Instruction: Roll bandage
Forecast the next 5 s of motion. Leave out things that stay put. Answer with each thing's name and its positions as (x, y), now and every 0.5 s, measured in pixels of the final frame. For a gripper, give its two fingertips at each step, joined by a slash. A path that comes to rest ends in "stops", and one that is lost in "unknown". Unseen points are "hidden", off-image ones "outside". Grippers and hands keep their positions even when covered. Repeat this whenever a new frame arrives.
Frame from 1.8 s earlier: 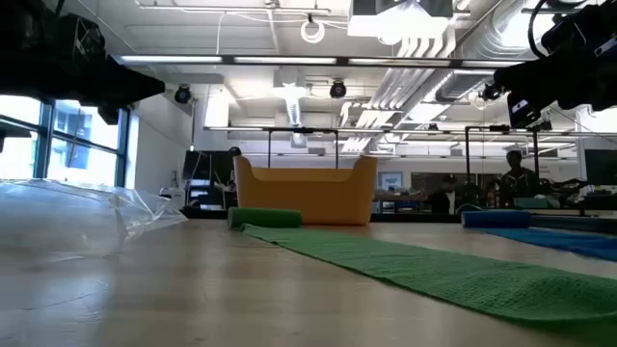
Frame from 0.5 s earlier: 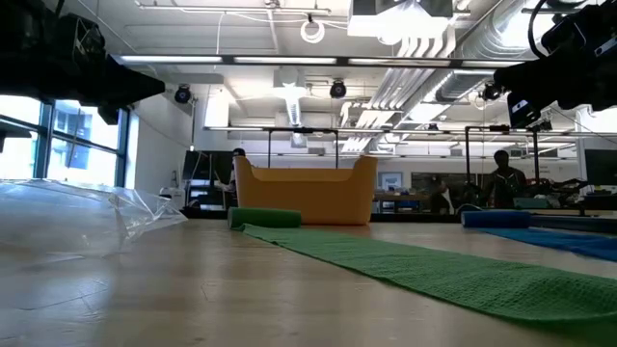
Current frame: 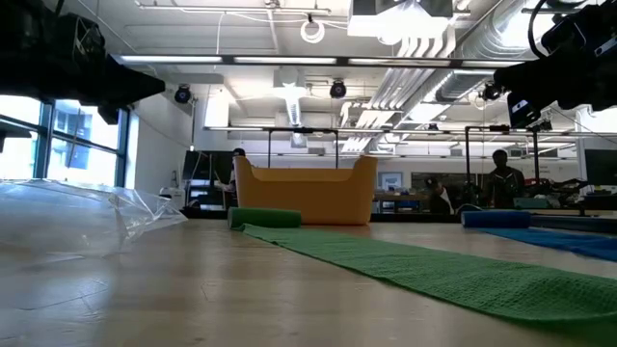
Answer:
robot's left gripper: (166, 86)/(166, 85) (168, 78)/(168, 78) (178, 131)/(178, 130) (181, 166)/(179, 163) (200, 154)/(201, 145) (214, 174)/(219, 165) (220, 205)/(229, 192) (227, 220)/(242, 201) (222, 228)/(243, 203) (217, 233)/(237, 211) (210, 229)/(228, 213)

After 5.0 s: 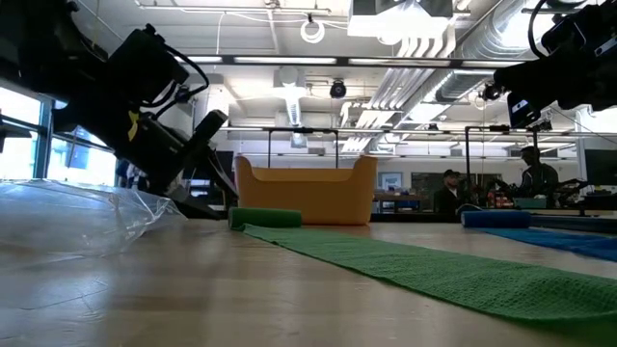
green bandage: (400, 260) (401, 260) (404, 260) (406, 260) (410, 260) (411, 260) (415, 259) (419, 259) (422, 257) (418, 241) (397, 227)
robot's left gripper: (210, 229)/(228, 213) (216, 226)/(235, 214) (229, 217)/(247, 203) (229, 221)/(247, 206) (254, 227)/(272, 213) (255, 225)/(274, 211) (268, 213)/(286, 198) (264, 219)/(282, 206) (284, 218)/(292, 211) (317, 142)/(318, 142) (288, 92)/(288, 92)

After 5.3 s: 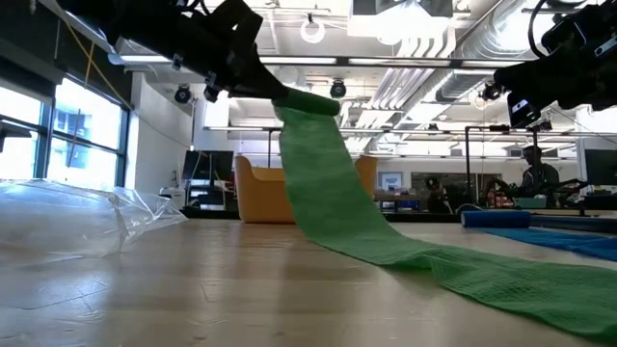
green bandage: (376, 235) (389, 224) (390, 218) (384, 218) (380, 223) (370, 225) (359, 223) (355, 205) (357, 200) stops
robot's left gripper: (287, 93)/(287, 93) (288, 83)/(289, 83) (287, 72)/(287, 72) (286, 74)/(286, 74) (284, 79)/(285, 78) (278, 93)/(278, 93) (288, 84)/(288, 84) (276, 70)/(276, 70) (277, 64)/(276, 65) (276, 64)/(276, 65) (278, 59)/(278, 60)
robot's right gripper: (494, 78)/(494, 78) (494, 77)/(494, 77) (494, 77)/(494, 77) (487, 39)/(487, 39) (472, 55)/(472, 55) (470, 46)/(470, 46) outside (384, 28)/(384, 29) (353, 71)/(346, 84) (357, 47)/(354, 59) (352, 42)/(348, 58)

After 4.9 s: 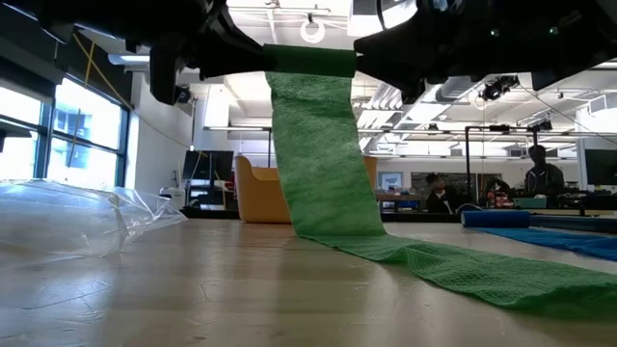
green bandage: (357, 198) (359, 192) (363, 189) (365, 189) (366, 185) (366, 175) (368, 173) (370, 170) (369, 169) stops
robot's left gripper: (277, 61)/(277, 62) (280, 51)/(279, 52) (291, 33)/(290, 22) (295, 41)/(295, 27) (294, 28)/(294, 28) (282, 2)/(282, 2) (287, 4)/(285, 2) (292, 14)/(292, 0) (292, 2)/(292, 1) outside outside
robot's right gripper: (354, 47)/(350, 61) (345, 48)/(344, 55) (347, 48)/(347, 48) (351, 50)/(351, 49) (354, 36)/(352, 40) outside/(350, 26) (352, 18)/(351, 19) (351, 14)/(350, 14) (353, 8)/(352, 10) (371, 21)/(371, 25) (337, 40)/(338, 43)

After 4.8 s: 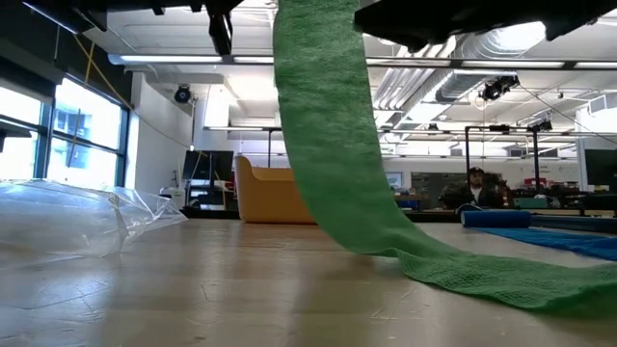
green bandage: (366, 168) (364, 166) (344, 168) (338, 162) (337, 160) (335, 163) (334, 160) (333, 154) (331, 151) (326, 151) (320, 152)
robot's right gripper: (354, 19)/(352, 25) (330, 70)/(330, 70) (337, 115)/(337, 115) (336, 78)/(336, 78) (335, 75)/(335, 75) (341, 113)/(341, 113) (344, 104)/(344, 104) (329, 61)/(329, 61) (350, 17)/(345, 33) outside outside

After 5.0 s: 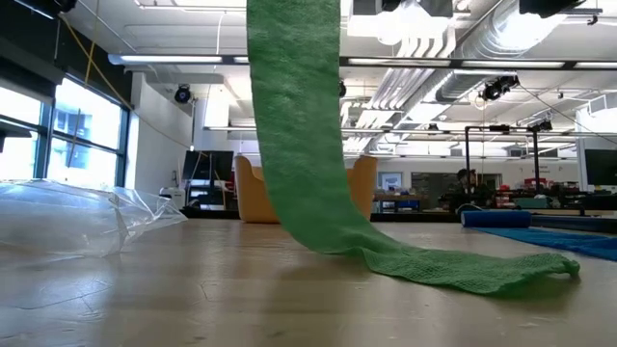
green bandage: (320, 152) (311, 152) (307, 157) (312, 156) (333, 149) (326, 142) (322, 139) (326, 139) (330, 139) (325, 137) (302, 131)
robot's right gripper: outside outside outside outside outside outside outside outside outside (299, 9)/(299, 9) outside

